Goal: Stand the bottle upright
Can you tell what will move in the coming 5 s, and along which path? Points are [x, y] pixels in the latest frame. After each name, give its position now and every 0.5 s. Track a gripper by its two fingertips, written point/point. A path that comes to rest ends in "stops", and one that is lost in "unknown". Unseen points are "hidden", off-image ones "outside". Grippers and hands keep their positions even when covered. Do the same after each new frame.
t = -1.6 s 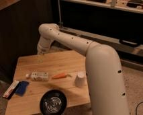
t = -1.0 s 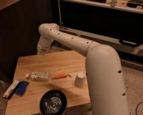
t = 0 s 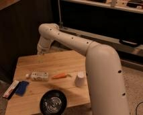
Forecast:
robot's right gripper: [38, 63]/[38, 54] [38, 63]/[38, 54] [36, 64]/[37, 56] [38, 70]/[40, 60] [40, 73]/[42, 63] [35, 71]/[36, 61] [32, 71]/[33, 62] [27, 74]/[27, 66] [25, 79]/[25, 71] [26, 78]/[27, 70] [25, 79]/[26, 70]

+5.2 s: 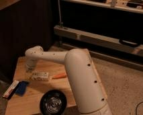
clear plastic bottle with white cap: [38, 76] [38, 76] [38, 76] [38, 76] [39, 76] [39, 75] [41, 74] [43, 73] [43, 72] [42, 70] [40, 69]
robot's right gripper: [25, 79]/[26, 71] [26, 80]/[26, 71] [26, 80]/[27, 71] [26, 80]/[26, 71] [26, 77]/[26, 74] [26, 75]/[26, 74] [27, 72]/[27, 71] [29, 71]/[29, 70] [29, 68]/[29, 67] [29, 65]/[29, 64] [28, 64]/[28, 63]

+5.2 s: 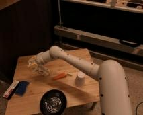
robot's right gripper: [28, 63]/[28, 62] [29, 62]/[29, 62] [30, 62]/[30, 62] [30, 62]/[31, 62] [32, 63]/[32, 62] [32, 62]/[32, 61] [32, 61]/[32, 60] [31, 61]/[31, 60] [30, 61]/[30, 61] stops

